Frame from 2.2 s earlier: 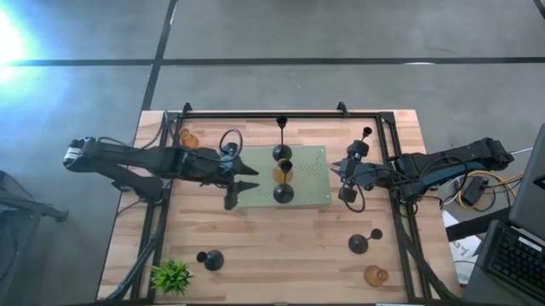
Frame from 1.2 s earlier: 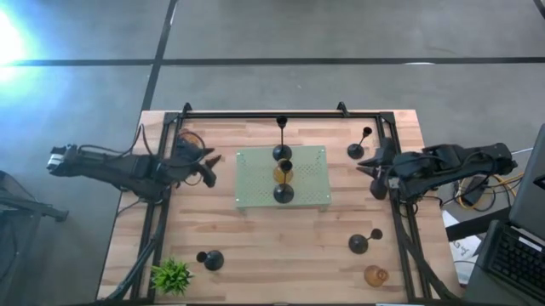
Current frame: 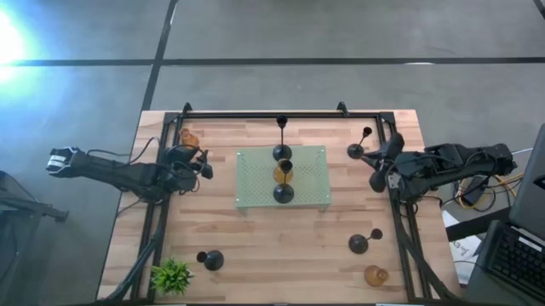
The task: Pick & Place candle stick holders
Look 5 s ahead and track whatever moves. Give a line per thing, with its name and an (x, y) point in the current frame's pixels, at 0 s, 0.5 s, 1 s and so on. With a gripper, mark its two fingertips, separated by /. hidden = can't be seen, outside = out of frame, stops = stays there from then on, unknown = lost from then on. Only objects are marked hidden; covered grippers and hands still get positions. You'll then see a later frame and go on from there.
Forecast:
robot's right gripper: (361, 158)/(362, 156) (366, 146)/(368, 145) (365, 148)/(367, 147) (365, 136)/(372, 132) (365, 134)/(373, 129) (364, 135)/(371, 130) (378, 148)/(386, 143) (364, 152)/(370, 149) stops

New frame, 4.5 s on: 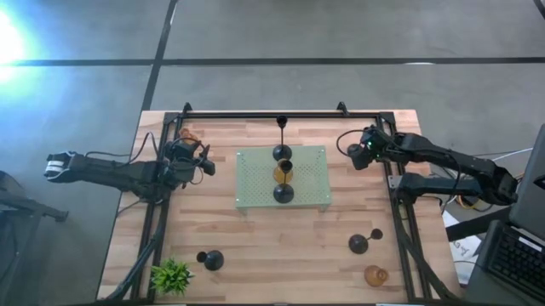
black candlestick holder: (359, 145) (359, 145) (359, 145) (358, 145) (358, 144) (359, 136) (354, 126) (336, 139) (325, 149) (319, 156) (317, 155)
robot's right gripper: (361, 154)/(371, 150) (360, 151)/(369, 147) (355, 143)/(364, 140) (357, 141)/(365, 138) (360, 139)/(365, 138) (362, 129)/(362, 129) (358, 119)/(358, 119) (342, 129)/(342, 129) (320, 139)/(320, 139) (320, 148)/(320, 148) (320, 155)/(320, 155)

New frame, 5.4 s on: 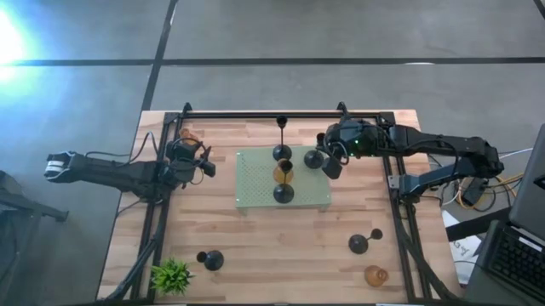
robot's left gripper: (202, 142)/(210, 146) (202, 142)/(210, 146) (202, 142)/(210, 146) (202, 142)/(210, 146) (203, 143)/(210, 146) (217, 152)/(222, 159) (220, 202)/(216, 210) (205, 227)/(202, 236) (196, 242)/(191, 251) (201, 251)/(196, 261) (210, 257)/(204, 266)
robot's right gripper: (317, 147)/(317, 147) (318, 145)/(318, 145) (317, 144)/(317, 144) (317, 144)/(318, 143) (321, 149)/(325, 142) (347, 151)/(351, 144) (353, 155)/(356, 150) (348, 153)/(350, 149) (341, 149)/(343, 145) stops

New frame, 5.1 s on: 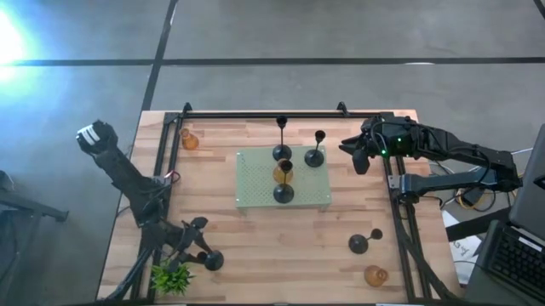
black candlestick holder: (211, 259) (211, 261) (209, 253) (224, 191) (238, 161) (247, 149) (250, 148) stops
robot's left gripper: (211, 256)/(205, 266) (210, 259)/(209, 260) (205, 253)/(204, 254) (218, 183)/(218, 184) (236, 147)/(236, 148) (246, 140)/(246, 141) (249, 136)/(249, 137) (250, 139)/(251, 139) (251, 139)/(251, 140) (250, 139)/(252, 143) (239, 136)/(241, 145)
robot's right gripper: (339, 147)/(341, 143) (339, 147)/(341, 143) (339, 147)/(341, 143) (346, 144)/(348, 141) (356, 134)/(359, 131) stops

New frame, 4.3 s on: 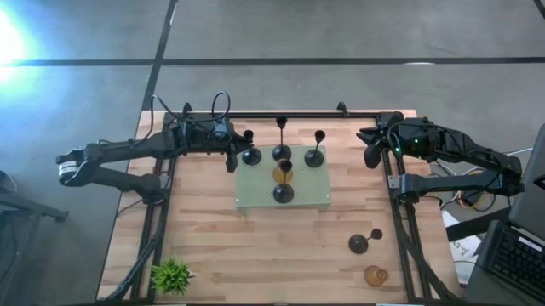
robot's left gripper: (251, 140)/(251, 142) (247, 136)/(249, 143) (219, 131)/(224, 139) (199, 126)/(208, 131) (186, 131)/(195, 134) (178, 142)/(189, 145) (182, 139)/(196, 141) (183, 138)/(197, 138) (182, 135)/(195, 132) (183, 131)/(193, 129) (186, 131)/(192, 130)

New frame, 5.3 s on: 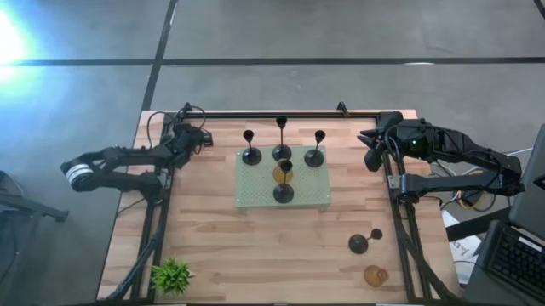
amber glass candle holder: hidden (197, 137) (199, 136) (203, 146) (220, 161) (237, 176) (248, 181) (253, 174) (254, 173) (247, 180) (244, 182)
robot's left gripper: (190, 131)/(196, 130) (199, 130)/(204, 131) (194, 127)/(199, 129) (199, 136)/(202, 139) (217, 157)/(218, 162) (237, 173)/(237, 179) (252, 174)/(253, 181) (253, 165)/(255, 172) (256, 163)/(258, 169) (247, 170)/(249, 176) (245, 173)/(246, 179)

